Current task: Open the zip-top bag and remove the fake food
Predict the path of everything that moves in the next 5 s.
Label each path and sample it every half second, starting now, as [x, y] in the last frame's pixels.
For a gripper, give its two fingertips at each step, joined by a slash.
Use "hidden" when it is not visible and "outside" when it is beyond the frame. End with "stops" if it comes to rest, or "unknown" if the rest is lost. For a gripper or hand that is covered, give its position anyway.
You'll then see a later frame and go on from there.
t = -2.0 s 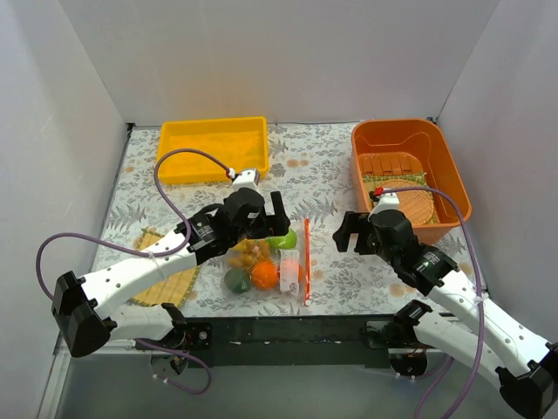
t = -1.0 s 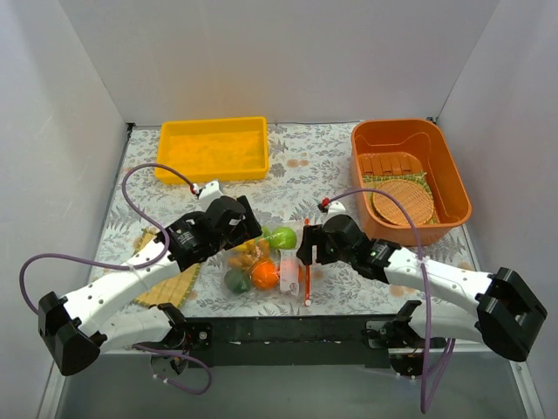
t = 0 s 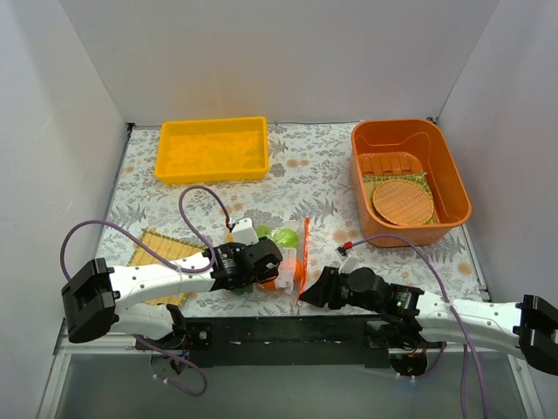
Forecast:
robot's left gripper: [255, 270]/[272, 266] [254, 273]/[273, 269] [267, 286]/[286, 283] [283, 293]/[296, 289] [281, 297]/[292, 293] [286, 300]/[298, 298] [288, 297]/[293, 296] [291, 296]/[293, 296] stops

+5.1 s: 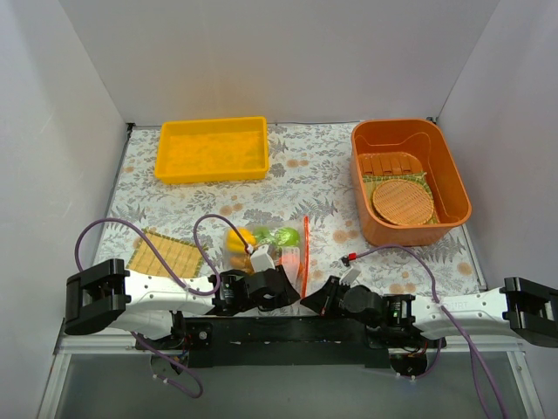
clear zip-top bag with orange zipper: [265, 258] [266, 258] [265, 259] [266, 260] [266, 260] [266, 260] [267, 261] [267, 262] [270, 264] [273, 263] [278, 259]
light green fake apple: [287, 239] [287, 239] [286, 239] [287, 241] [287, 240] [287, 240] [288, 241] [289, 242] [293, 244] [296, 242] [298, 236]
yellow fake pepper: [240, 240] [241, 240] [242, 240] [242, 239] [243, 239] [243, 239] [244, 240] [244, 240] [247, 239] [253, 237] [258, 237]
green oblong fake vegetable: [262, 236] [263, 237] [264, 237] [264, 238] [264, 238] [265, 238] [266, 238] [266, 239] [270, 239] [275, 239] [280, 237]
golden-brown fake food piece: [252, 258] [255, 258] [258, 257] [258, 258] [258, 258] [257, 258] [258, 259] [259, 260] [262, 259] [266, 257] [270, 254]
robot's left gripper: [291, 297]/[299, 296] [284, 300]/[299, 301] [279, 298]/[290, 296] [288, 298]/[296, 296] [286, 298]/[295, 296] [294, 297]/[296, 297] [297, 299]/[299, 299] [296, 303]/[298, 303] [297, 305]/[299, 305] [292, 307]/[294, 307] [297, 301]/[299, 301]
robot's right gripper: [302, 300]/[303, 300] [305, 296]/[306, 296] [303, 299]/[304, 299] [301, 302]/[301, 302] [302, 301]/[302, 302] [302, 301]/[303, 301] [304, 301]/[305, 301] [306, 300]/[307, 300] [311, 284]/[312, 284] [317, 248]/[318, 249] [326, 211]/[327, 211]

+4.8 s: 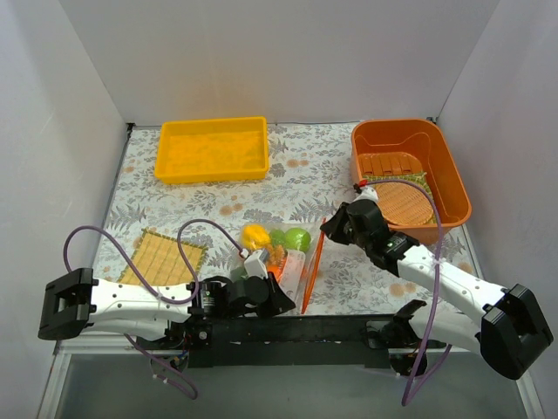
clear zip-top bag with orange zipper: [275, 261] [281, 256] [285, 251] [285, 250] [286, 250] [286, 251] [287, 251] [293, 252] [298, 253] [301, 254] [312, 243]
small red-orange fake fruit: [295, 269] [301, 261] [305, 250] [303, 251] [303, 252] [304, 253] [306, 253] [309, 257] [312, 261] [313, 263] [310, 256]
light green fake apple: [297, 240] [298, 230] [297, 221] [297, 221] [297, 222] [297, 223] [300, 225] [305, 229] [311, 232] [313, 234] [314, 228]
fake orange: [273, 276] [276, 271] hidden hidden hidden hidden hidden hidden [289, 271] [289, 271] [315, 262]
dark green fake avocado: [242, 277] hidden hidden [268, 271] [268, 272] [269, 272] hidden hidden hidden hidden hidden
yellow fake pepper: [255, 237] [261, 237] hidden hidden [269, 230] [270, 230] [272, 229] hidden hidden hidden hidden
robot's left gripper: [293, 306]/[295, 305] [296, 300]/[300, 299] [298, 277]/[311, 276] [286, 251]/[297, 252] [292, 252]/[304, 253] [295, 254]/[307, 255] [304, 253]/[307, 254] [304, 248]/[306, 248] [307, 245]/[309, 245] [308, 245]/[310, 245] [306, 234]/[308, 234]
robot's right gripper: [324, 226]/[325, 226] [325, 201]/[326, 201] [319, 194]/[319, 194] [314, 199]/[315, 199] [315, 200]/[316, 200] [316, 201]/[317, 201] [318, 200]/[319, 200] [316, 191]/[331, 191] [339, 231]/[355, 231] [336, 264]/[350, 264] [339, 217]/[339, 217]

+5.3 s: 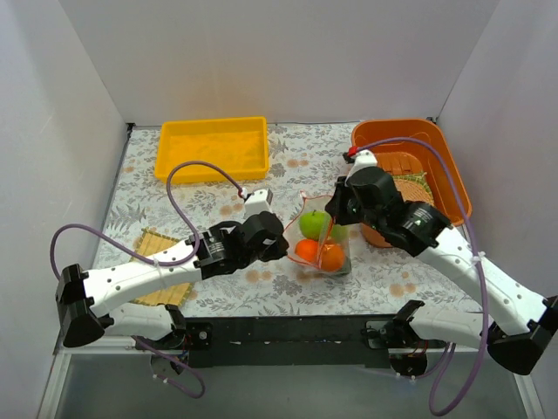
clear zip-top bag with orange zipper: [319, 236] [305, 256] [303, 260] [300, 263] [297, 262] [300, 260] [300, 259] [297, 260] stops
small red-orange fake fruit: [308, 251] [289, 270] [289, 273] [289, 276] [290, 277] [290, 277] [282, 275] hidden hidden hidden [231, 157]
light green fake apple: [314, 224] [287, 242] hidden hidden [284, 249] [282, 252] [283, 249] [284, 248] [282, 249] stops
fake orange: [331, 257] [311, 268] [312, 272] stops
green oblong fake vegetable: [335, 230] hidden hidden hidden [304, 237] stops
robot's left gripper: [286, 244]/[288, 243] [270, 247]/[281, 245] [271, 263]/[279, 262] [267, 275]/[280, 271] [272, 278]/[291, 273] [276, 277]/[301, 273] [268, 274]/[291, 271] [259, 271]/[282, 267] [239, 270]/[263, 261] [219, 234]/[244, 222] [220, 163]/[239, 150]
robot's right gripper: [327, 206]/[327, 206] [293, 238]/[293, 238] [280, 240]/[280, 240] [289, 240]/[308, 235] [318, 263]/[321, 263] [314, 260]/[316, 260] [316, 260]/[317, 259] [323, 261]/[324, 261] [326, 262]/[328, 261] [325, 258]/[327, 258] [319, 249]/[320, 249]

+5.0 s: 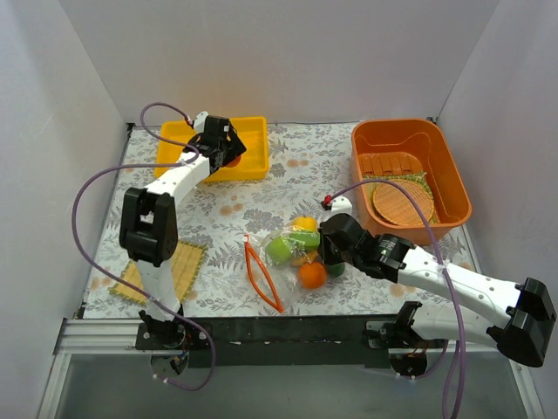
clear zip-top bag with orange zipper: [294, 263] [294, 263] [294, 263] [294, 263] [294, 263] [297, 258] [300, 253] stops
small red-orange fake fruit: [231, 157] [232, 159] [236, 157] [242, 153] stops
light green fake apple: [279, 250] [279, 250] [279, 250] [279, 250] [279, 250] [281, 245] [282, 239] [282, 238] [281, 244] hidden hidden
yellow fake pepper: [303, 228] [303, 228] [303, 228] [303, 228] [303, 228] hidden hidden [309, 226] [315, 233] [317, 237] [319, 236]
robot's left gripper: [220, 163]/[239, 150] [218, 166]/[236, 154] [210, 146]/[234, 130] [221, 228]/[234, 220] [242, 266]/[249, 262] [261, 267]/[275, 259] [265, 251]/[283, 239] [265, 243]/[282, 233] [265, 245]/[285, 236] [263, 251]/[288, 241] [258, 252]/[281, 244]
robot's right gripper: [319, 249]/[320, 249] [317, 248]/[322, 247] [308, 244]/[323, 238] [309, 245]/[320, 241] [300, 241]/[309, 237] [298, 232]/[307, 229] [295, 233]/[304, 229] [286, 213]/[294, 210] [289, 231]/[295, 230] stops

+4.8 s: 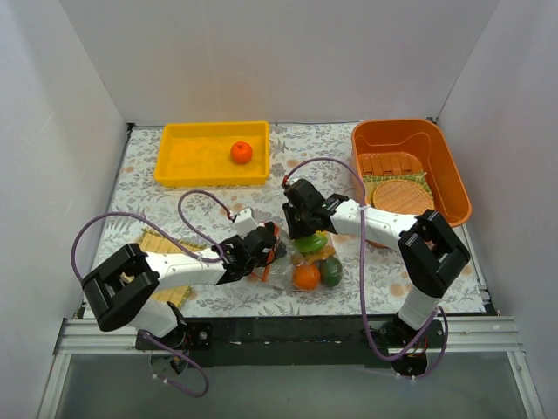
light green fake apple: hidden hidden [242, 222] [233, 168] [235, 163] [244, 164] stops
green oblong fake vegetable: [310, 243] [313, 242] [296, 241] stops
robot's left gripper: [260, 253]/[283, 245] [252, 251]/[275, 242] [229, 221]/[251, 207] [220, 173]/[238, 157] [214, 168]/[236, 150] [226, 207]/[240, 196] [254, 248]/[264, 241] [268, 248]/[281, 239] [273, 248]/[289, 236] [282, 241]/[296, 231] [285, 238]/[291, 234]
robot's right gripper: [290, 235]/[295, 233] [298, 229]/[303, 228] [301, 220]/[306, 219] [299, 217]/[304, 215] [299, 210]/[307, 208] [300, 215]/[308, 212] [300, 227]/[307, 225] [299, 230]/[305, 228] [300, 230]/[303, 229] stops

